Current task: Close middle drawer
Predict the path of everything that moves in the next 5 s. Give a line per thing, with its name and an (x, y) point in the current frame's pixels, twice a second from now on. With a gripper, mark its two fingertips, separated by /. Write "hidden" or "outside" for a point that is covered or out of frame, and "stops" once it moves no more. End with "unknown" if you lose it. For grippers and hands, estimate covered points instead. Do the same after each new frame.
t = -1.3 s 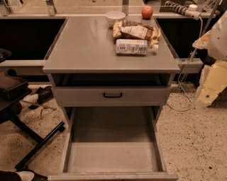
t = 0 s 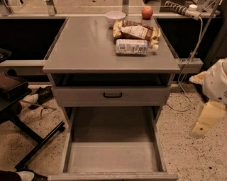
robot gripper: (190, 79)/(194, 136) (184, 85)/(190, 142) (180, 97)/(185, 153) (178, 115)/(177, 171) (177, 124)/(174, 179) (172, 136)/(167, 180) (169, 150)/(164, 180) (169, 154)/(163, 180) (167, 158)/(161, 180) (161, 169)/(155, 180) (155, 180)/(149, 180)

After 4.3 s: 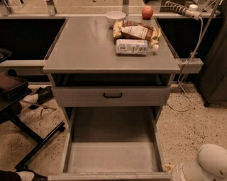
grey drawer with black handle: (113, 144) (113, 144) (113, 144) (113, 144) (113, 143) (113, 141) (113, 140) (113, 133) (113, 126) (113, 120) (113, 117)
robot gripper: (164, 165)/(157, 180) (157, 176)/(151, 180) (155, 180)/(149, 180) (152, 180)/(145, 180) (145, 180)/(138, 180) (137, 180)/(131, 180) (134, 177)/(128, 180) (131, 166)/(126, 180) (128, 157)/(124, 180) (128, 149)/(124, 179) (128, 139)/(123, 167)

